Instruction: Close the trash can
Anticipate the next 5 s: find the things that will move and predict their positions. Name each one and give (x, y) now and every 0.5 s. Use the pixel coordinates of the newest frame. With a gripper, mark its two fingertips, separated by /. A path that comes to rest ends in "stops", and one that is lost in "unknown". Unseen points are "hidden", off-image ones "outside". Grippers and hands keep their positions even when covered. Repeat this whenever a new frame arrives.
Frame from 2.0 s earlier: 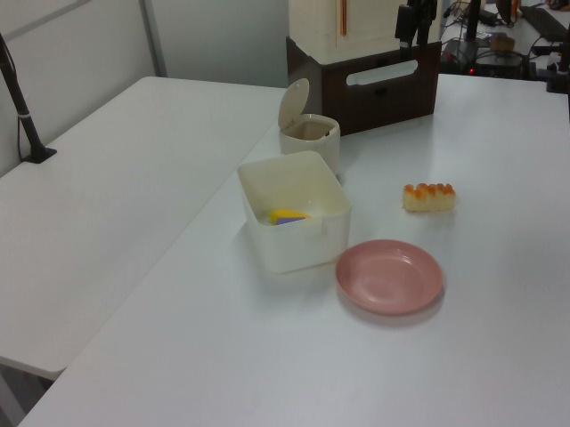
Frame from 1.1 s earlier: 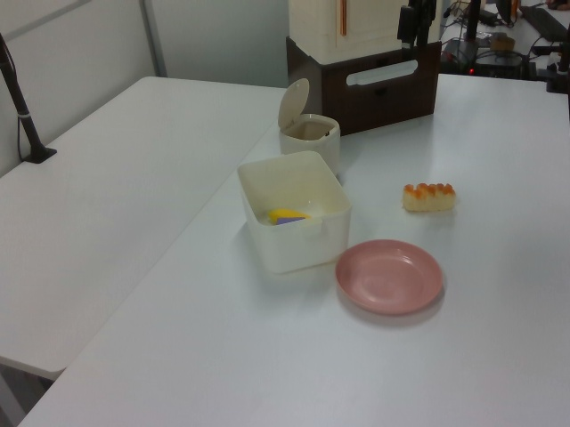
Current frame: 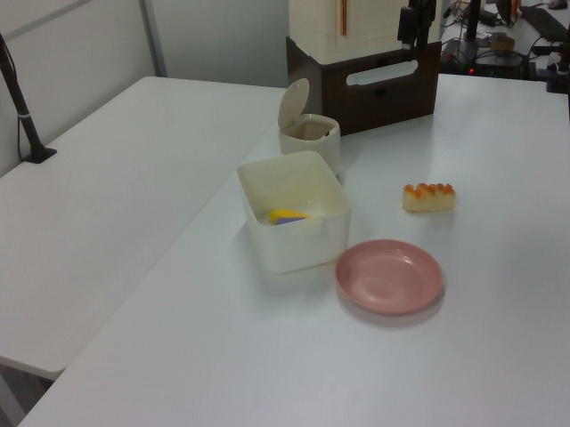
gripper: (420, 48)/(406, 61) (421, 51)/(407, 65) (421, 52)/(407, 65) (420, 55)/(408, 66) (400, 68)/(400, 69) (360, 67)/(359, 67) (333, 55)/(333, 55) (309, 58)/(308, 58) (299, 70)/(299, 70) (298, 75)/(298, 75) (297, 78)/(297, 78)

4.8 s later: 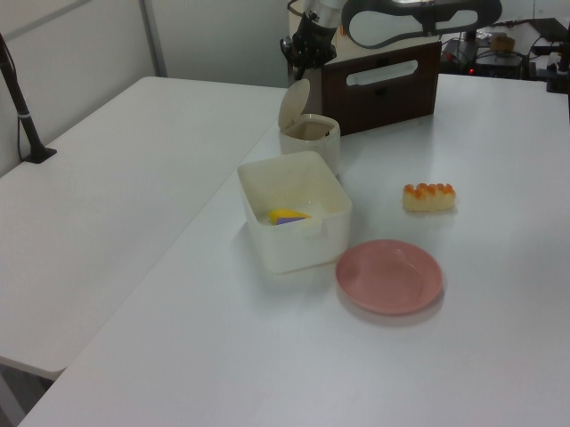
cream trash can lid: (294, 104) (295, 105) (299, 109) (305, 117) (308, 124) (309, 126) (310, 128) stops
gripper: (297, 77)/(297, 77) (296, 85)/(296, 85) (296, 100)/(296, 100) (307, 110)/(307, 110) (314, 119)/(314, 119) (320, 124)/(320, 125) (321, 127)/(321, 127) (325, 130)/(324, 130) (327, 130)/(327, 130) (323, 116)/(323, 116) (334, 80)/(333, 80)

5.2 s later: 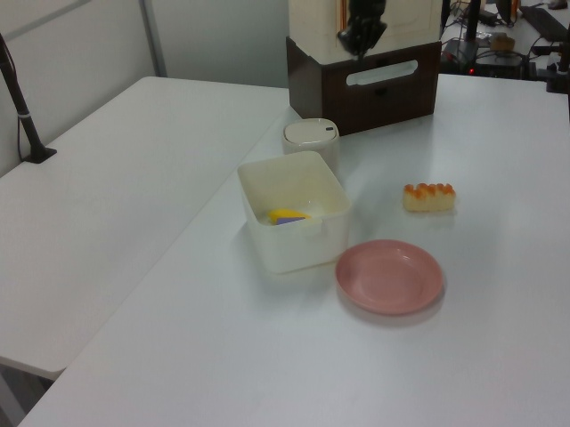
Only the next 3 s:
gripper: (357, 69)/(356, 69) (394, 51)/(394, 51) (410, 52)/(409, 52) (418, 42)/(408, 51) (423, 41)/(412, 54) (424, 37)/(411, 50) (418, 45)/(405, 58)

